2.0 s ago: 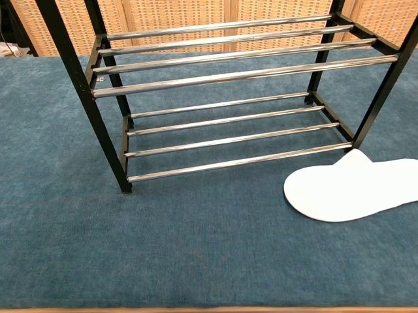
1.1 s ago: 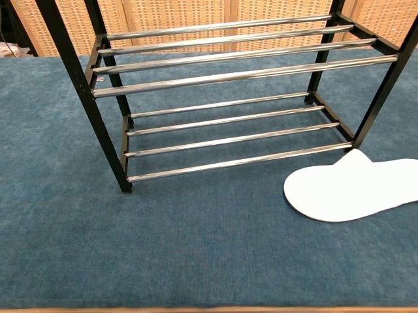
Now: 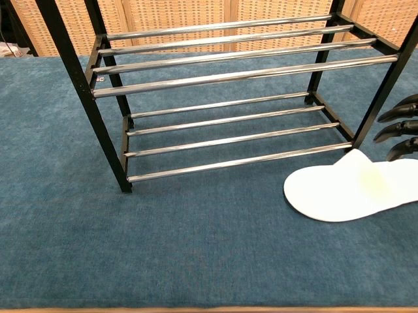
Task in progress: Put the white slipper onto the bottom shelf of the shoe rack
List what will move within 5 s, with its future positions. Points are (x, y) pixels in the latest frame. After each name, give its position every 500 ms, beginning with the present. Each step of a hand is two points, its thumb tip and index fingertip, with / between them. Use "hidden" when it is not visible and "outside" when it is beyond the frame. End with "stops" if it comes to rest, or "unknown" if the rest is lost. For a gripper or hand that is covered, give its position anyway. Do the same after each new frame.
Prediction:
white slipper: (358, 187) (358, 187) (358, 187) (358, 189) (360, 193) (359, 203) (371, 210) (373, 200) (350, 192) (322, 192) (305, 187)
five-fingered robot hand: (417, 166)/(388, 160) (417, 165)/(370, 158) (394, 166)/(336, 159) (381, 177)/(320, 171) (381, 194)/(321, 189) (371, 194)/(339, 194) (366, 190)/(355, 193) (365, 175)/(357, 178) (335, 157)/(328, 160) (302, 151)/(295, 155) (286, 148)/(281, 152)

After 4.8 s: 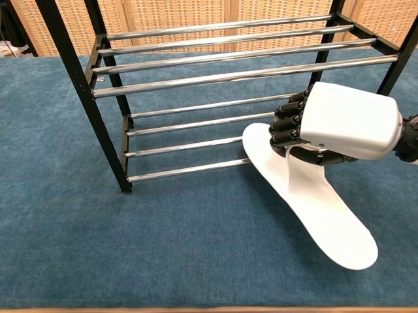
white slipper: (308, 191) (299, 182) (289, 173) (280, 162) (276, 151) (265, 148) (260, 146) (259, 143) (261, 142) stops
five-fingered robot hand: (290, 151)/(284, 155) (281, 143)/(276, 148) (271, 137)/(266, 140) (264, 127)/(258, 130) (261, 116)/(255, 119) (253, 113)/(247, 117) (249, 112)/(243, 115) (252, 115)/(238, 112) (262, 123)/(228, 102) (270, 133)/(231, 107) (290, 143)/(250, 116)

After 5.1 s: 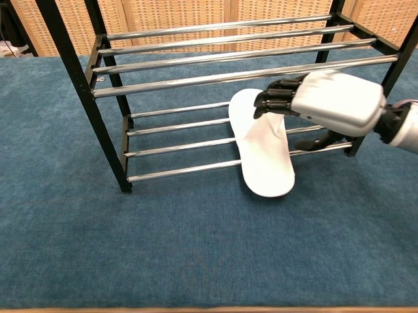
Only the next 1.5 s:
five-fingered robot hand: (295, 145)/(255, 117) (334, 156)/(295, 124) (393, 166)/(354, 130) outside

